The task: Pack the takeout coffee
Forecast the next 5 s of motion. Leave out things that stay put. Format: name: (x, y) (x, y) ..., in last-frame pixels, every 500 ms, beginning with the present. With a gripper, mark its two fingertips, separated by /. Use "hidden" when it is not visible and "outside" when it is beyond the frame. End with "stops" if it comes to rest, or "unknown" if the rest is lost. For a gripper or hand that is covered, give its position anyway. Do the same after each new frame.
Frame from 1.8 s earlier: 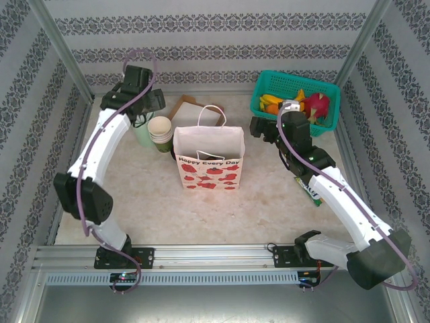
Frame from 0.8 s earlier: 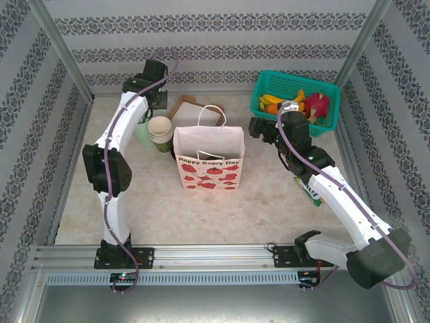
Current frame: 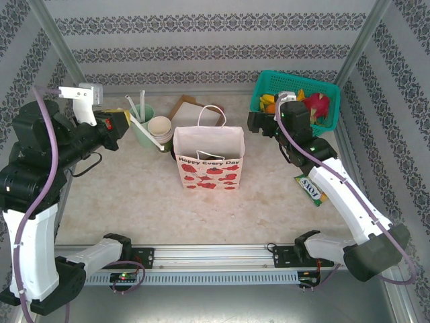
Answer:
paper bag with red print: (209, 157) (209, 157) (208, 159) (200, 163) (192, 163) (183, 163) (174, 164) (172, 165) (179, 166) stops
white wrapped straw: (145, 131) (168, 125) (188, 139) (199, 155) (190, 156) (182, 156) (175, 158) (172, 161) (178, 164) (181, 164) (179, 161)
white paper napkin: (193, 122) (193, 122) (194, 122) (195, 122) (194, 122) (193, 122) (193, 122) (208, 128) (233, 145) (242, 153) (241, 153)
cardboard napkin tray: (194, 122) (194, 122) (194, 122) (195, 121) (195, 121) (194, 121) (193, 121) (208, 127) (233, 143) (243, 151) (243, 151)
robot's left gripper: (129, 112)/(129, 112) (149, 101)/(149, 101) (187, 121)/(188, 121) (158, 131)/(181, 141) (144, 137)/(167, 141) (159, 145)/(159, 145) (138, 153)/(139, 153) (137, 154)/(137, 154) (146, 151)/(147, 151) (155, 146)/(155, 145) (143, 147)/(150, 144)
robot's right gripper: (254, 115)/(280, 116) (255, 116)/(281, 118) (246, 124)/(268, 127) (212, 135)/(231, 142) (220, 118)/(239, 126) (223, 119)/(241, 124) (210, 122)/(221, 125) (227, 127)/(228, 127) (260, 141)/(260, 141) (251, 146)/(266, 147) (240, 151)/(247, 151)

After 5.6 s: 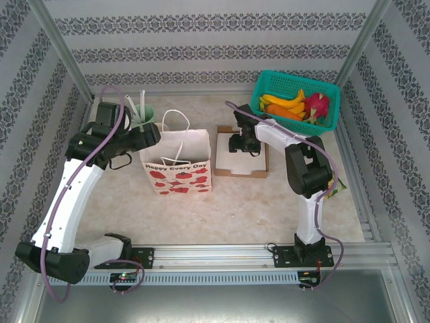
paper bag with red print: (177, 162) (177, 162) (177, 162) (177, 162) (177, 162) (177, 162) (177, 162) (177, 163) (177, 163) (181, 162) (186, 161)
white wrapped straw: (177, 157) (177, 157) (177, 157) (177, 157) (177, 157) (177, 157) (178, 157) (178, 157) (179, 157) (181, 156) (186, 155)
white paper napkin: (241, 153) (240, 152) (240, 151) (240, 138) (205, 130) (169, 122) (179, 134) (189, 146) (193, 151) (196, 150) (200, 150)
robot's left gripper: (131, 142)/(155, 135) (130, 140)/(155, 133) (130, 139)/(156, 133) (136, 128)/(161, 128) (145, 108)/(169, 119) (127, 120)/(155, 119) (124, 127)/(151, 121) (101, 127)/(129, 117) (83, 164)/(106, 148) (106, 173)/(129, 165) (122, 156)/(145, 155)
robot's right gripper: (235, 150)/(249, 151) (242, 151)/(243, 151) (245, 146)/(246, 146) (247, 134)/(247, 134) (240, 103)/(240, 103) (186, 124)/(187, 124) (183, 155)/(183, 155) (186, 162)/(186, 150) (241, 119)/(266, 105) (299, 164)/(323, 170) (283, 145)/(304, 147)

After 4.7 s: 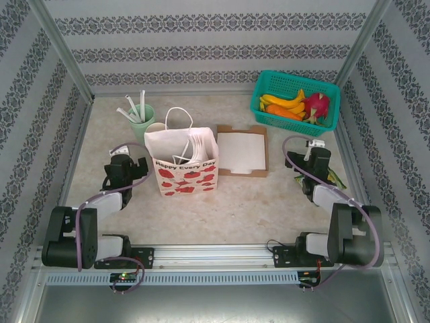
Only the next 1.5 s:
paper bag with red print: (183, 161) (189, 161) stops
robot's left gripper: (116, 164)/(139, 160) (125, 154)/(148, 154) (127, 153)/(149, 153) unknown
robot's right gripper: (292, 154)/(315, 158) (275, 147)/(296, 146) (277, 145)/(300, 145) unknown

